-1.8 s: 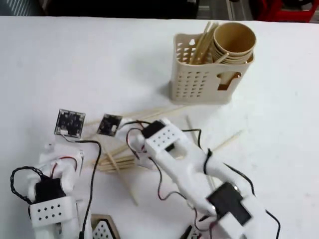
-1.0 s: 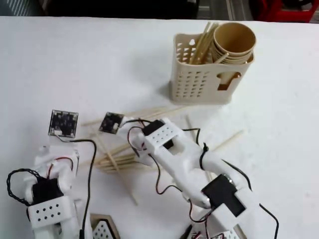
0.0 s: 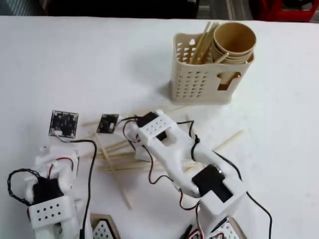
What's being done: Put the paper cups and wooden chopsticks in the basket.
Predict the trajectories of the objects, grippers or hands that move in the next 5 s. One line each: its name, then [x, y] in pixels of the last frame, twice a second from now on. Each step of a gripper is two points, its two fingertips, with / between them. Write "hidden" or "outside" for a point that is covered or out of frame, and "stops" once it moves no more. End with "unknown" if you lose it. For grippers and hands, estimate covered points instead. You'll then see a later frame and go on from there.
wooden chopstick: [143, 154] [154, 152] [156, 124] [167, 77] [193, 44] [195, 43] [193, 42] [187, 58] [185, 62] stops
wooden chopstick: [113, 169] [116, 168] [120, 166] stops
wooden chopstick: [127, 144] [130, 139] stops
wooden chopstick: [114, 145] [110, 137] stops
right gripper: [147, 156]/[150, 151] [156, 154]/[159, 150] [164, 133]/[167, 130] [172, 86]/[177, 83] [186, 26]/[191, 24] [189, 20]/[194, 19] [188, 28]/[194, 27] [191, 38]/[204, 35] [174, 94]/[187, 87] [154, 155]/[166, 144] [154, 172]/[165, 158]

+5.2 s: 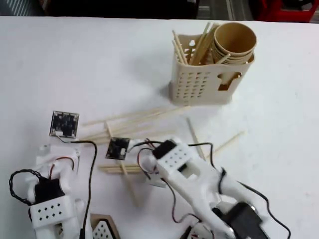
wooden chopstick: [144, 165] [144, 161] [157, 154] [168, 147] [167, 146] [167, 151] [168, 151] [168, 152] [169, 153] [169, 154] [167, 135]
wooden chopstick: [147, 168] [146, 163] [158, 157] [167, 152] [167, 151] [165, 153] stops
wooden chopstick: [154, 170] [152, 166] [161, 161] [168, 157] [168, 156] [166, 155] [166, 155] [166, 156] [166, 156] [166, 157] [163, 156]
wooden chopstick: [122, 165] [122, 163] [106, 165] [93, 167] [96, 167] stops
wooden chopstick: [204, 159] [204, 159] [207, 161] [209, 162] [210, 163] [210, 163] [211, 163] [212, 164] [213, 165] stops
wooden chopstick: [209, 157] [209, 157] [212, 160] [215, 162] [215, 162] [215, 162] [215, 162] [215, 163] stops
right gripper: [155, 177]/[165, 162] [151, 168]/[159, 156] [162, 162]/[168, 153] [170, 157]/[175, 149] [170, 155]/[176, 147] [167, 157]/[173, 148] [166, 156]/[173, 147] [166, 155]/[172, 147] [165, 155]/[170, 148] [165, 154]/[169, 150] [164, 136]/[167, 132]

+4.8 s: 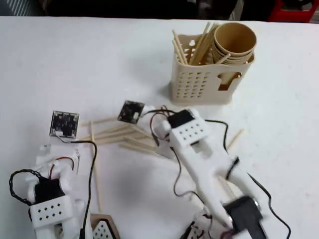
wooden chopstick: [168, 148] [165, 116] [176, 58] [193, 35] [196, 46] [195, 51] stops
wooden chopstick: [166, 153] [166, 153] [166, 153] [166, 153] [166, 153] [166, 153] [166, 153] [166, 153] [166, 155] [166, 157] [164, 160]
right gripper: [165, 149]/[169, 145] [161, 115]/[165, 111] [169, 38]/[176, 37] [187, 7]/[196, 7] [191, 18]/[204, 15] [175, 91]/[187, 82] [162, 149]/[174, 138] [160, 167]/[170, 154] [159, 163]/[168, 151] [159, 160]/[166, 151] [160, 161]/[164, 157]

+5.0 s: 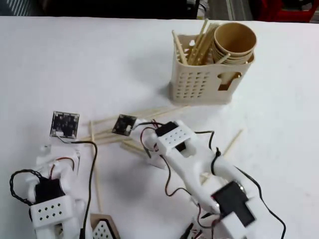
wooden chopstick: [164, 160] [157, 139] [158, 99] [184, 51] [193, 36] [191, 43] [188, 54] [186, 60] stops
wooden chopstick: [163, 161] [157, 141] [159, 102] [185, 54] [193, 39] [195, 49] [196, 64] [197, 72] stops
right gripper: [160, 161]/[164, 157] [156, 143]/[160, 139] [155, 99]/[160, 95] [177, 31]/[184, 30] [186, 12]/[193, 12] [194, 48]/[203, 46] [202, 94]/[214, 91] [207, 140]/[221, 135] [208, 153]/[225, 148] [208, 161]/[227, 156] [209, 160]/[227, 157]

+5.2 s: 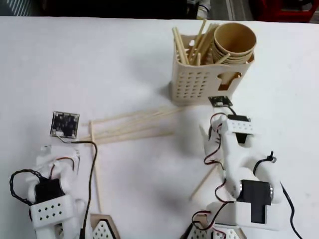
wooden chopstick: [218, 165] [219, 164] [212, 157] [195, 137] [188, 97] [192, 71] [195, 45] [200, 37] [200, 55] stops
wooden chopstick: [216, 165] [216, 164] [210, 157] [196, 138] [190, 97] [193, 72] [196, 46] [201, 40] [201, 74] stops
right gripper: [211, 159]/[228, 157] [214, 151]/[220, 151] [206, 142]/[212, 141] [195, 141]/[200, 139] [183, 93]/[189, 90] [185, 59]/[192, 57] [188, 25]/[194, 23] [199, 26]/[206, 26] [207, 49]/[220, 48] [212, 107]/[224, 106] [214, 139]/[223, 138]

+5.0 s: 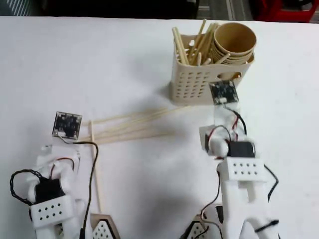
wooden chopstick: [96, 167] [96, 167] [96, 167] [96, 167] [97, 167] [99, 167] [110, 166] [123, 165] [133, 163] [135, 162] [136, 162]
wooden chopstick: [131, 138] [131, 138] [131, 138] [131, 138] [130, 137] [128, 127] [122, 124] [116, 123] [121, 102] [149, 53] [177, 35]
wooden chopstick: [110, 135] [110, 135] [110, 135] [110, 135] [110, 135] [112, 130] [110, 127] [108, 125] [115, 106] [145, 57] [174, 38]
left gripper: [62, 149]/[67, 150] [65, 142]/[70, 143] [90, 134]/[100, 142] [111, 124]/[123, 140] [120, 120]/[129, 139] [124, 121]/[127, 130] [123, 119]/[126, 125] [121, 117]/[124, 122] [129, 91]/[132, 95] [156, 40]/[160, 43] [195, 7]/[202, 11]
right gripper: [214, 139]/[223, 138] [211, 127]/[216, 127] [211, 123]/[216, 124] [211, 124]/[215, 124] [211, 124]/[215, 124] [211, 124]/[215, 124] [213, 124]/[218, 124] [216, 124]/[221, 124] [226, 121]/[230, 122] [228, 121]/[232, 122] [228, 119]/[233, 121]

